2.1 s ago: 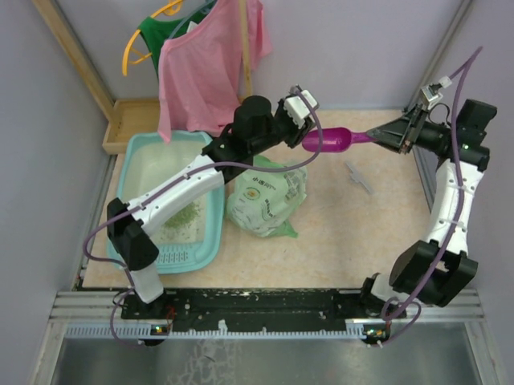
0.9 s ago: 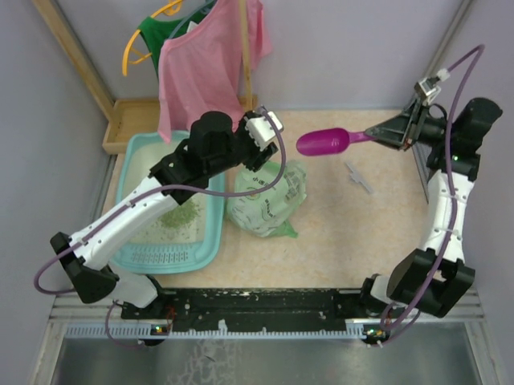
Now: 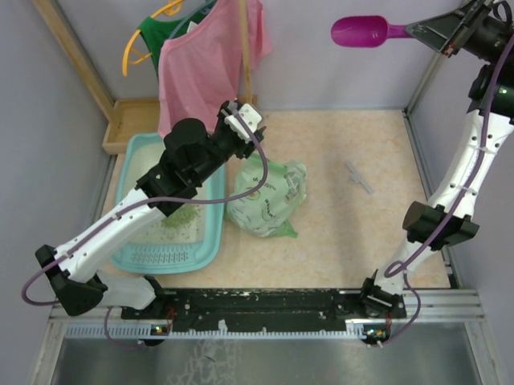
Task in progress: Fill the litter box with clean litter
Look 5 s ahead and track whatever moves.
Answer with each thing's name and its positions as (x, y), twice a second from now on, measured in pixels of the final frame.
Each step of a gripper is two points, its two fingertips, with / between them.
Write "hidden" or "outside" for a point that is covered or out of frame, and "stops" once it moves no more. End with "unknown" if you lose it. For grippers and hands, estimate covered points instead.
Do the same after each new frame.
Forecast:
magenta plastic scoop: (371, 31) (366, 77) (361, 122) (344, 150) (327, 167) (317, 177) (310, 180) (307, 178) (316, 168) (326, 159) (322, 156)
green litter bag: (267, 197) (267, 197) (267, 197) (267, 197) (267, 197) (267, 197) (267, 197) (269, 193) (281, 178) (293, 162) (293, 162)
robot's left gripper: (249, 111)/(265, 127) (246, 109)/(262, 126) (252, 131)/(267, 159) (254, 138)/(267, 168) (260, 144)/(271, 175) (264, 157)/(269, 171) (269, 165)/(269, 165) (276, 156)/(276, 156) (285, 133)/(285, 133) (283, 118)/(283, 118) (280, 123)/(280, 123)
robot's right gripper: (406, 27)/(408, 27) (413, 61)/(419, 63) (386, 118)/(392, 119) (362, 148)/(366, 149) (350, 157)/(354, 157) (335, 165)/(339, 165) (319, 167)/(324, 167) (316, 163)/(321, 162) (323, 156)/(329, 155) (331, 147)/(337, 146) (327, 142)/(332, 142)

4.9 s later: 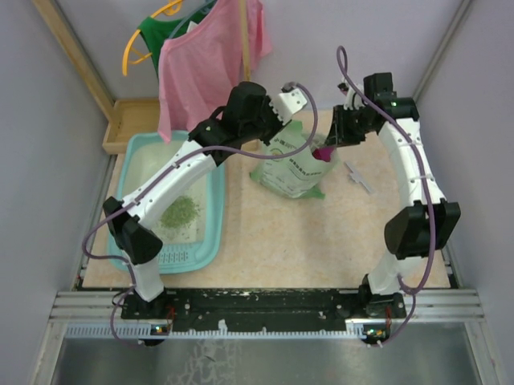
green litter bag: (293, 162) (293, 162) (292, 162) (286, 161) (281, 162) (279, 165) (277, 167) stops
robot's left gripper: (281, 122)/(281, 122) (281, 122)/(281, 122) (281, 123)/(281, 123) (281, 123)/(281, 123) (281, 123)/(281, 123) (281, 122)/(281, 122) (288, 122)/(288, 122) (304, 72)/(304, 72) (267, 119)/(272, 124) (253, 130)/(270, 149) (242, 108)/(255, 123)
robot's right gripper: (327, 145)/(332, 145) (321, 145)/(327, 145) (314, 150)/(319, 149) (306, 152)/(311, 150) (304, 151)/(308, 150) (300, 156)/(304, 155) (299, 160)/(304, 158) (301, 163)/(306, 162) (299, 162)/(304, 161) (300, 165)/(305, 164) (302, 169)/(306, 167)

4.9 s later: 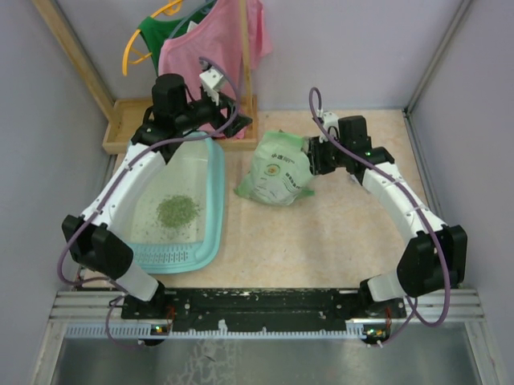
robot's left gripper: (237, 104)/(252, 120) (254, 122)/(263, 137) (275, 142)/(277, 146) (279, 144)/(279, 144) (282, 143)/(282, 143) (279, 144)/(279, 144) (281, 143)/(281, 143) (281, 143)/(281, 143) (275, 144)/(275, 144) (269, 144)/(269, 144) (264, 139)/(264, 140)
robot's right gripper: (301, 169)/(306, 167) (301, 168)/(306, 167) (301, 168)/(306, 167) (302, 168)/(306, 166) (297, 168)/(301, 166) (293, 173)/(298, 171) (292, 176)/(296, 173) (293, 175)/(297, 173) (293, 173)/(295, 173) (297, 170)/(299, 171) (303, 168)/(306, 169)

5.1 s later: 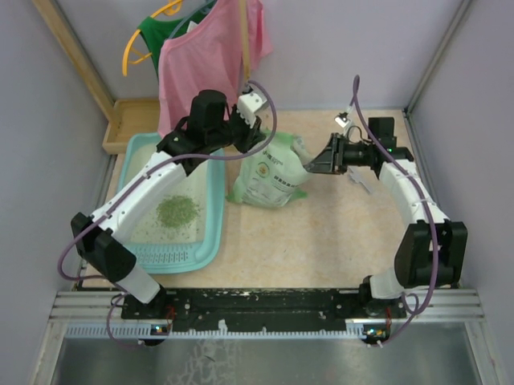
magenta plastic scoop: hidden (299, 167) (304, 164) (310, 162) (317, 161) (320, 160) (323, 159) (323, 157) (326, 155) (329, 148) (332, 140)
scoopful of green litter pellets: hidden hidden (294, 164) (299, 163) (303, 161) (306, 160) (308, 159) (309, 157) (312, 155) (315, 148) (318, 140)
robot's left gripper: (262, 133)/(264, 136) (260, 111)/(267, 118) (260, 111)/(268, 120) (258, 109)/(267, 118) (257, 108)/(266, 117) (256, 109)/(265, 118) (256, 109)/(265, 118) (256, 109)/(265, 117) (255, 111)/(264, 120) stops
robot's right gripper: (306, 168)/(308, 169) (317, 164)/(319, 166) (325, 162)/(327, 163) (334, 161)/(335, 162) (340, 161)/(341, 163) (344, 160)/(345, 162) (347, 160)/(348, 162) (348, 159)/(349, 161) (352, 158)/(353, 160) (357, 149)/(358, 151) (359, 143)/(360, 145)

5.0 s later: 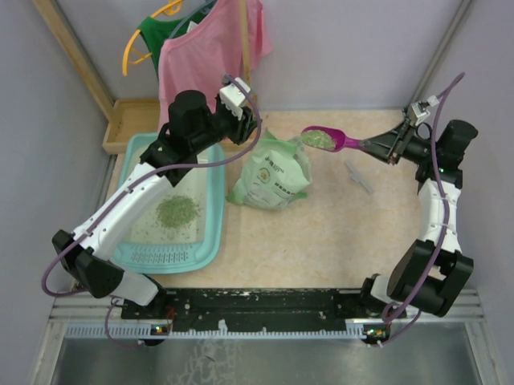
magenta plastic scoop: (333, 140) (325, 135) (317, 130) (301, 131) (282, 132) (256, 141) (230, 151) (203, 162) (185, 174) (177, 173) (179, 173)
scoopful of green litter pellets: (318, 140) (310, 135) (301, 131) (287, 133) (269, 135) (244, 146) (220, 158) (194, 171) (176, 183) (169, 182) (172, 186)
robot's left gripper: (253, 112)/(262, 120) (253, 113)/(261, 121) (248, 115)/(257, 123) (241, 120)/(250, 128) (227, 122)/(237, 128) (209, 125)/(220, 130) (189, 122)/(202, 126) (173, 123)/(186, 126) (178, 125)/(191, 128) (173, 120)/(187, 124) (169, 123)/(183, 126)
robot's right gripper: (360, 143)/(360, 145) (357, 137)/(357, 139) (346, 131)/(345, 133) (334, 129)/(333, 132) (313, 127)/(313, 129) (285, 127)/(285, 130) (256, 136)/(255, 138) (230, 146)/(229, 148) (203, 166)/(202, 167) (197, 161)/(198, 162) (197, 167)/(199, 165)

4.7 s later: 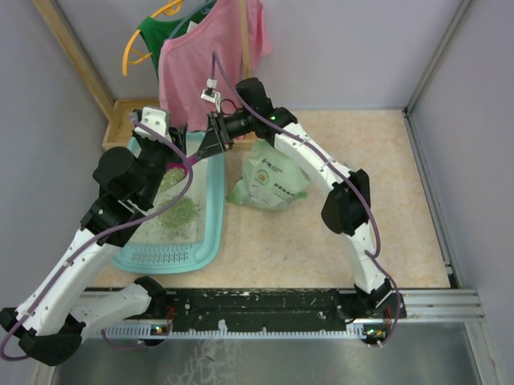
magenta plastic scoop: (174, 173) (183, 172) (185, 157) (181, 163) (199, 141) (278, 81) (328, 109) (322, 132) (320, 142) (315, 148) hidden
scoopful of green litter pellets: (167, 181) (176, 190) (177, 208) (178, 212) stops
robot's left gripper: (172, 120)/(186, 123) (167, 125)/(182, 129) (169, 132)/(183, 135) (167, 135)/(181, 139) (173, 138)/(188, 142) (210, 134)/(231, 147) (239, 126)/(257, 144) (250, 130)/(267, 148) (260, 136)/(265, 142) (260, 142)/(260, 142) (253, 145)/(253, 145)
robot's right gripper: (194, 160)/(196, 159) (198, 166)/(201, 163) (194, 154)/(197, 150) (185, 165)/(187, 159) (200, 148)/(204, 143) (287, 86)/(293, 82) (348, 107)/(353, 106) (342, 133)/(347, 132) (342, 141)/(346, 139) (329, 146)/(332, 145) (305, 160)/(309, 158)

